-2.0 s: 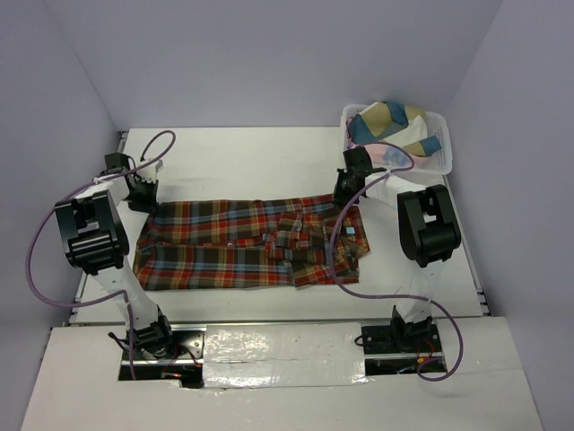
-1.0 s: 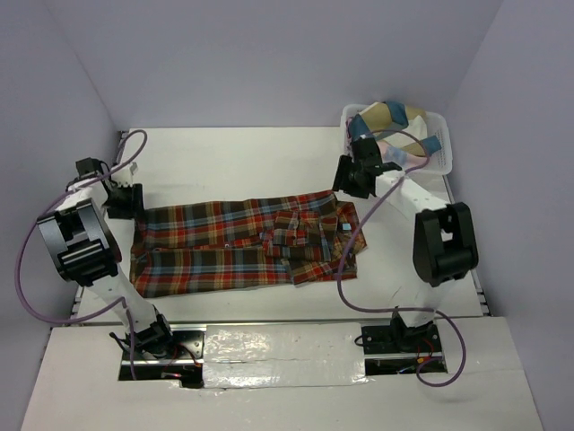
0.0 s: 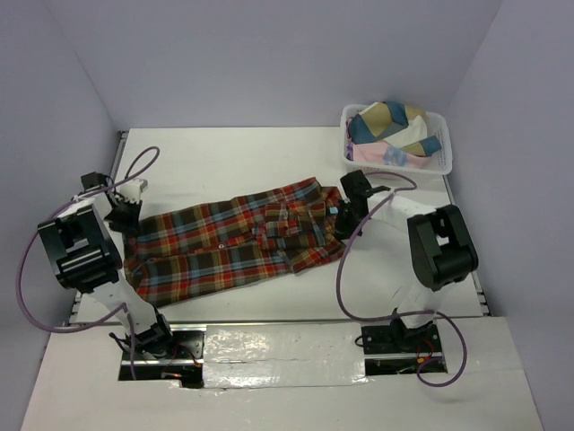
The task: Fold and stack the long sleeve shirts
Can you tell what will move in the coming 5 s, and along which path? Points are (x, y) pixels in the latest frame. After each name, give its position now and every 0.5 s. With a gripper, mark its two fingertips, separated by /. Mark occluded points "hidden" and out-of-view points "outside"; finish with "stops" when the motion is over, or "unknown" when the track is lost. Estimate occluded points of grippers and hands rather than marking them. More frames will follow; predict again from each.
red plaid long sleeve shirt: (231, 242) (226, 236) (232, 229) (240, 226) (239, 227) (238, 225) (239, 218) (244, 215) stops
robot's left gripper: (138, 233)/(138, 233) (140, 262)/(140, 262) (182, 264)/(184, 267) (178, 273)/(181, 283) (143, 238)/(153, 248) (172, 255)/(178, 264) (195, 260)/(198, 271) (195, 250)/(197, 269) (197, 256)/(189, 276) (205, 280)/(192, 299) (195, 274)/(180, 297)
robot's right gripper: (336, 239)/(336, 239) (313, 183)/(313, 183) (298, 146)/(306, 149) (296, 130)/(315, 136) (300, 186)/(315, 197) (294, 189)/(298, 192) (283, 162)/(286, 164) (289, 166)/(305, 171) (293, 236)/(311, 237) (286, 271)/(302, 271) (279, 284)/(293, 283)

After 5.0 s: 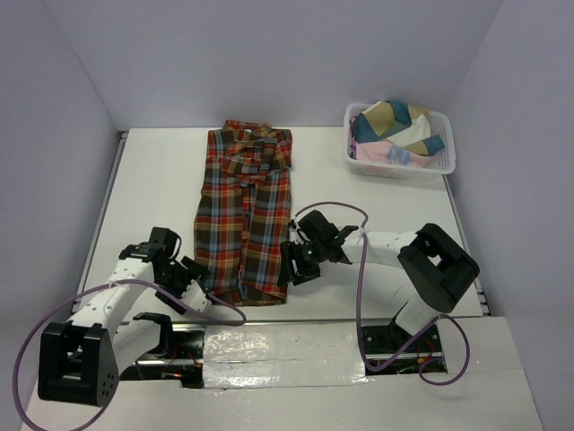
red plaid long sleeve shirt: (244, 215) (244, 215) (244, 215) (249, 224) (254, 225) (252, 203) stops
robot's left gripper: (197, 274)/(182, 296) (195, 274)/(180, 297) (209, 286)/(209, 286) (210, 288)/(210, 288) (219, 275)/(219, 275) (215, 206)/(215, 206) (216, 192)/(216, 192) (206, 181)/(214, 189) (193, 164)/(201, 171) (220, 191)/(225, 196) (207, 182)/(215, 186)
robot's right gripper: (279, 284)/(293, 283) (279, 284)/(295, 284) (283, 290)/(284, 290) (296, 293)/(296, 293) (301, 288)/(301, 288) (294, 205)/(294, 205) (296, 193)/(296, 193) (295, 186)/(304, 190) (301, 174)/(302, 175) (273, 207)/(273, 207) (286, 181)/(286, 181)

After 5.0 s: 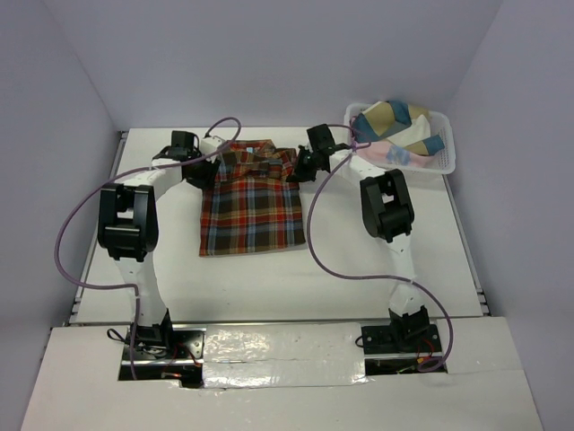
red plaid long sleeve shirt: (252, 199) (252, 199) (252, 199) (252, 199) (252, 199) (254, 219) (258, 230) (260, 222) stops
robot's left gripper: (206, 182)/(214, 186) (199, 157)/(207, 167) (215, 241)/(209, 262) (215, 237)/(210, 256) (211, 241)/(211, 241) (208, 266)/(208, 266) (212, 225)/(212, 225) (215, 203)/(215, 203) (205, 188)/(213, 193) (217, 175)/(226, 180) (231, 206)/(240, 210)
robot's right gripper: (287, 181)/(287, 181) (296, 182)/(309, 185) (298, 242)/(315, 246) (289, 242)/(303, 247) (296, 247)/(296, 247) (304, 279)/(304, 279) (306, 226)/(306, 226) (302, 196)/(302, 196) (300, 179)/(307, 184) (294, 174)/(296, 174) (297, 197)/(297, 197)

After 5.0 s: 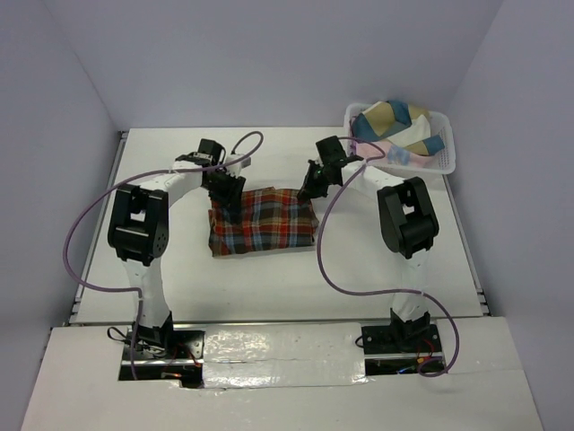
red plaid long sleeve shirt: (262, 222) (262, 222) (260, 223) (226, 221) (172, 216) (153, 211) (148, 216) (145, 220) stops
robot's left gripper: (231, 206)/(240, 210) (229, 173)/(242, 181) (269, 220)/(279, 231) (226, 214)/(236, 226) (162, 213)/(173, 224) (156, 209)/(169, 217) (156, 217)/(164, 231) (157, 217)/(161, 234) (154, 215)/(158, 235) (152, 190)/(163, 215) (187, 220)/(203, 241)
robot's right gripper: (298, 197)/(298, 197) (306, 186)/(308, 187) (328, 191)/(339, 195) (332, 193)/(343, 197) (331, 185)/(342, 188) (332, 186)/(343, 189) (334, 187)/(345, 190) (334, 187)/(345, 190) (334, 187)/(346, 190) (339, 187)/(350, 191) (346, 199)/(361, 205)

